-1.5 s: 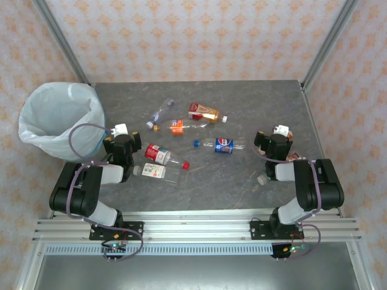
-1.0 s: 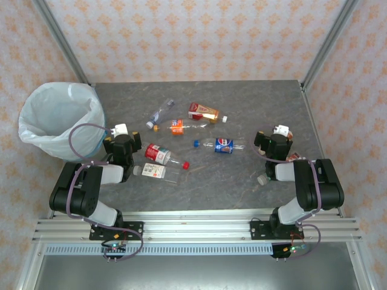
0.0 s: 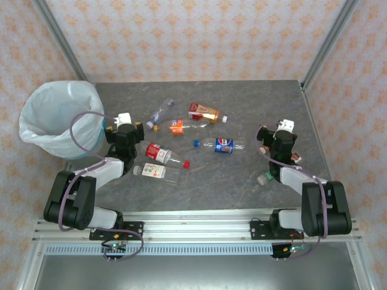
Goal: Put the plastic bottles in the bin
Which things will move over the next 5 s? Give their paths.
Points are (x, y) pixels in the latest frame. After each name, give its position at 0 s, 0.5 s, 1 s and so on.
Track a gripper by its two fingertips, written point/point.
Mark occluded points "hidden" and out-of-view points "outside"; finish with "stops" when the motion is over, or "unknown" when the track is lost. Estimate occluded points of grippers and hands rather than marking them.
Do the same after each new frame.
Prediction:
clear bottle with white label: (157, 172) (157, 172) (157, 172) (157, 172) (157, 172) (157, 172) (156, 173) (154, 170) (146, 160) (137, 135) hidden
robot's left gripper: (112, 128)/(135, 124) (115, 130)/(137, 121) (125, 161)/(141, 144) (138, 183)/(152, 164) (144, 183)/(154, 163) (146, 184)/(155, 165) (148, 180)/(155, 168) (145, 174)/(154, 163) (133, 161)/(146, 151) (126, 131)/(141, 124) (101, 101)/(117, 92)
robot's right gripper: (265, 126)/(286, 132) (265, 121)/(283, 131) (248, 124)/(264, 132) (245, 127)/(261, 129) (244, 128)/(260, 130) (244, 128)/(260, 130) (243, 129)/(259, 131) (243, 129)/(259, 131) (244, 127)/(260, 131) (237, 123)/(253, 127) (213, 127)/(230, 125)

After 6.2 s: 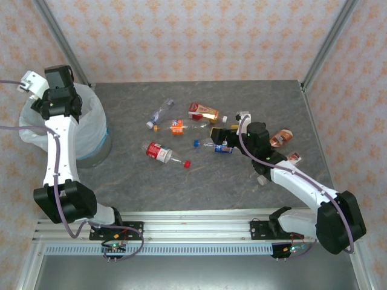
clear bottle with green neck band: (281, 167) (281, 167) (281, 167) (281, 167) (281, 167) (281, 167) (281, 167) (281, 167) (281, 166) (282, 164) (278, 159)
bin with white liner: (65, 124) (69, 124) (72, 123) (78, 123) stops
robot's left gripper: (37, 104)/(48, 90) (59, 113)/(70, 101) (69, 117)/(80, 106) (72, 113)/(87, 99) (66, 109)/(85, 92) (83, 101)/(102, 85) (118, 100)/(138, 91) (124, 104)/(143, 97) stops
robot's right gripper: (213, 129)/(231, 127) (213, 129)/(231, 127) (213, 129)/(231, 128) (214, 129)/(232, 129) (224, 128)/(243, 130) (262, 136)/(280, 148) (266, 153)/(282, 169) (264, 167)/(276, 181) (260, 169)/(270, 180) (262, 171)/(269, 178) (267, 168)/(271, 175)

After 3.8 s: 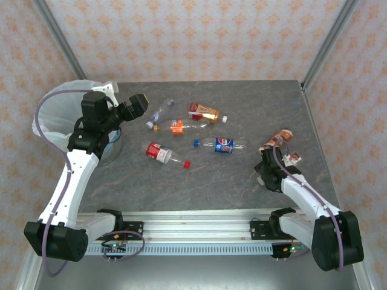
clear bottle with green neck band: (281, 167) (282, 165) (283, 162) (262, 152) (234, 139) (207, 127) (197, 127) (193, 127) (190, 127) (186, 126) (183, 126)
robot's left gripper: (124, 105)/(144, 98) (125, 105)/(144, 98) (124, 106)/(143, 98) (123, 106)/(142, 98) (135, 108)/(154, 101) (167, 113)/(183, 107) (182, 115)/(198, 111) (184, 115)/(198, 112) (187, 114)/(196, 113) (185, 113)/(194, 111) (173, 111)/(184, 109)
robot's right gripper: (262, 168)/(272, 181) (260, 170)/(269, 180) (264, 172)/(269, 179) (266, 159)/(270, 165) (235, 146)/(240, 149) (204, 150)/(209, 148) (195, 151)/(200, 148) (192, 151)/(197, 148) (191, 151)/(196, 148) (190, 147)/(201, 142) (201, 140)/(219, 134)

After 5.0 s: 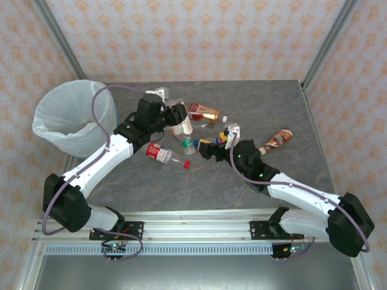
clear bottle with green neck band: (183, 126) (161, 115) (139, 104) (114, 94) (82, 93) (84, 102) hidden hidden hidden hidden hidden
robot's left gripper: (173, 111)/(184, 109) (155, 106)/(167, 103) (128, 91)/(141, 87) (94, 73)/(110, 68) (49, 78)/(64, 69) (58, 95)/(70, 85) (67, 108)/(78, 97) (66, 120)/(82, 100) (74, 115)/(90, 95) (92, 108)/(110, 90) (123, 115)/(141, 99)
robot's right gripper: (201, 140)/(220, 134) (225, 134)/(245, 139) (234, 132)/(252, 141) (227, 130)/(246, 136) (225, 132)/(244, 137) (223, 134)/(242, 138) (220, 135)/(239, 138) stops

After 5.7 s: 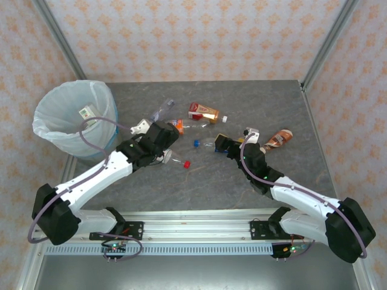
clear bottle with red label and red cap: (164, 155) (164, 155) (164, 155) (164, 155) (165, 157) (170, 161) (167, 161) (169, 159) (167, 151) (160, 136) (149, 122)
robot's left gripper: (155, 146)/(171, 131) (158, 158)/(174, 143) (153, 159)/(167, 143) (154, 161)/(167, 148) (156, 157)/(168, 149) (161, 160)/(178, 157) (158, 164)/(174, 160) (165, 161)/(177, 159) (165, 150)/(177, 148) (158, 134)/(171, 132) (145, 121)/(159, 118)
robot's right gripper: (221, 135)/(239, 139) (219, 136)/(237, 140) (219, 136)/(237, 140) (218, 137)/(236, 142) (218, 138)/(236, 142) (218, 139)/(236, 143) (218, 138)/(236, 142) (217, 139)/(235, 142) (211, 135)/(229, 136) (203, 132)/(219, 130) (184, 133)/(200, 126)

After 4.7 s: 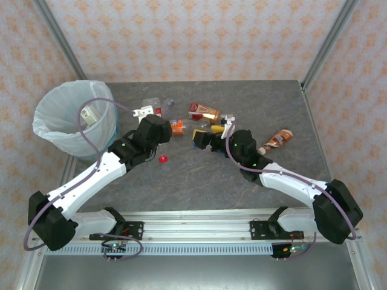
clear bottle with red label and red cap: (157, 129) (143, 114) (120, 89) (93, 72) (60, 78) (47, 101) hidden hidden hidden hidden hidden
robot's left gripper: (152, 127)/(165, 124) (139, 115)/(153, 112) (116, 88)/(132, 83) (81, 71)/(99, 64) (49, 82)/(66, 73) (30, 110)/(43, 97) (28, 122)/(41, 106) (32, 123)/(47, 102) (56, 112)/(75, 93) (83, 105)/(102, 88) (100, 107)/(118, 93)
robot's right gripper: (195, 131)/(212, 127) (180, 136)/(195, 127) (178, 136)/(193, 128) (178, 136)/(193, 127) (179, 137)/(194, 128) (179, 137)/(194, 128) (178, 137)/(193, 129) (178, 137)/(194, 129) (193, 127)/(213, 125) (230, 124)/(250, 130) (256, 136)/(274, 147)

